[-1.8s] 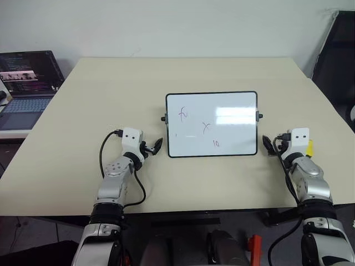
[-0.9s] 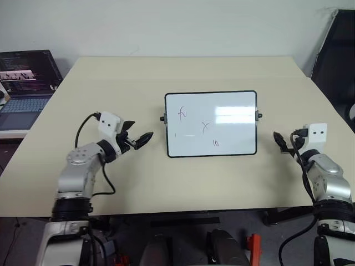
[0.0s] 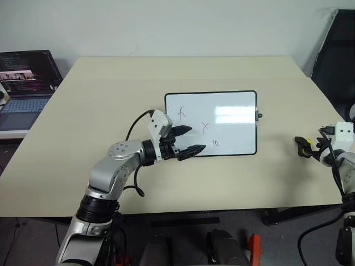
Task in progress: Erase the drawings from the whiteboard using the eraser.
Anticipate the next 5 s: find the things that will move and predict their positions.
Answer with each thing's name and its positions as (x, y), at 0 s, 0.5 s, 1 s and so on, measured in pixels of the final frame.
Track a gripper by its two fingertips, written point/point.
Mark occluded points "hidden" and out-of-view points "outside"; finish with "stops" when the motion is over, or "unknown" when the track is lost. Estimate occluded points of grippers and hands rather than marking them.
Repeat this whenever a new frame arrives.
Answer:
yellow and black eraser: (306, 149) (307, 146) (301, 124) (234, 105) (197, 103) (183, 117) (186, 111) (183, 122) (208, 99) (255, 74) (265, 99)
left gripper: (206, 146)/(192, 128) (204, 143)/(190, 126) (193, 143)/(179, 128) (172, 143)/(156, 129) (165, 145)/(148, 132) (164, 147)/(146, 134) (165, 147)/(148, 134) (166, 148)/(150, 134) (171, 144)/(155, 129) (175, 137)/(160, 121) (173, 141)/(159, 123)
right gripper: (295, 137)/(322, 135) (298, 141)/(310, 139) (291, 119)/(305, 118) (222, 103)/(235, 99) (187, 104)/(198, 97) (174, 120)/(183, 111) (177, 113)/(187, 105) (174, 124)/(183, 115) (196, 100)/(208, 91) (239, 75)/(255, 68) (249, 102)/(263, 93)

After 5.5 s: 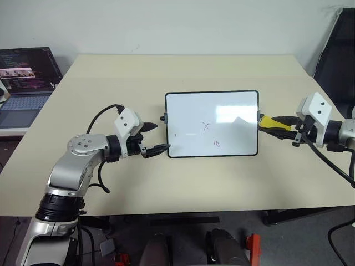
yellow and black eraser: (275, 124) (264, 120) (250, 114) (214, 115) (209, 124) (209, 121) (205, 132) (240, 81) (270, 107) (300, 134) (296, 129)
right gripper: (259, 128)/(271, 117) (248, 123)/(260, 113) (235, 116)/(247, 107) (201, 116)/(213, 108) (198, 126)/(208, 118) (200, 124)/(209, 115) (196, 134)/(205, 125) (226, 81)/(241, 73) (254, 109)/(267, 100) (282, 137)/(294, 127) (278, 133)/(290, 123)

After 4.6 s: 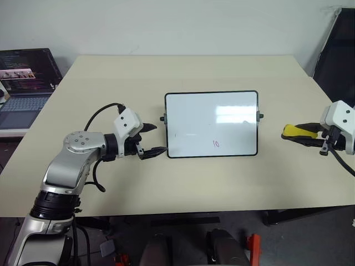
yellow and black eraser: (299, 132) (294, 128) (276, 126) (227, 134) (222, 141) (229, 138) (230, 141) (288, 113) (308, 127) (305, 140) (310, 145)
left gripper: (167, 148)/(157, 127) (167, 149)/(157, 128) (168, 151)/(158, 130) (170, 154)/(160, 134) (171, 155)/(161, 134) (172, 155)/(161, 134) (173, 155)/(163, 134) (179, 155)/(169, 134) (185, 156)/(175, 135) (180, 154)/(168, 133) (157, 131)/(133, 125)
right gripper: (281, 136)/(293, 126) (277, 132)/(289, 122) (260, 129)/(273, 119) (216, 133)/(227, 127) (213, 142)/(222, 134) (221, 139)/(230, 132) (222, 142)/(231, 135) (277, 111)/(291, 108) (297, 124)/(312, 123) (292, 133)/(314, 130) (276, 131)/(304, 130)

